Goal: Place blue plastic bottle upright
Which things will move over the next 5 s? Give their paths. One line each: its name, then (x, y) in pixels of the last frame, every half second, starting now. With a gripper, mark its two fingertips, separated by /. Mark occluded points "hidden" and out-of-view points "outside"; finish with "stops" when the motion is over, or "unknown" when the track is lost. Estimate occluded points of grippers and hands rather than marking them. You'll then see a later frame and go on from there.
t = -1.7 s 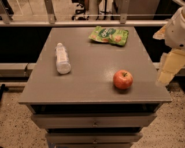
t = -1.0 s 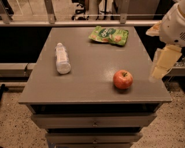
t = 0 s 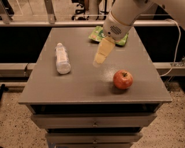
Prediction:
clear plastic water bottle: (62, 59) (62, 59) (62, 59) (62, 59) (62, 59) (62, 59) (62, 59) (63, 59) (63, 58) (67, 53) (80, 43)
robot gripper with yellow fingers: (96, 65)/(105, 34) (88, 58)/(100, 30) (81, 51)/(96, 27) (63, 44)/(90, 28) (47, 47)/(80, 34) (43, 51)/(78, 41) (42, 55)/(78, 46) (45, 58)/(76, 49) (55, 59)/(70, 53) (58, 53)/(73, 47) (69, 42)/(81, 36)

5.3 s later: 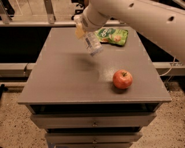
clear plastic water bottle: (89, 37) (99, 32) (110, 27) (112, 26) (113, 24) (124, 21) (131, 27) (133, 31) (136, 35) (137, 39) (135, 43)
robot gripper with yellow fingers: (77, 36)/(86, 30) (89, 30)/(97, 25) (101, 25)/(107, 19) (102, 24)/(108, 18) (104, 23)/(110, 16) (115, 22)/(122, 14) (123, 27)/(130, 20) (126, 30)/(132, 24) (129, 35)/(135, 28) (130, 39)/(137, 33) (129, 42)/(136, 36)

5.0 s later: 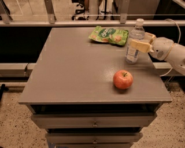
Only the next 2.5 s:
robot gripper with yellow fingers: (129, 42)/(136, 36) (130, 41)/(137, 35) (131, 41)/(138, 34) (131, 44)/(141, 32) (133, 51)/(149, 27) (147, 46)/(163, 20)

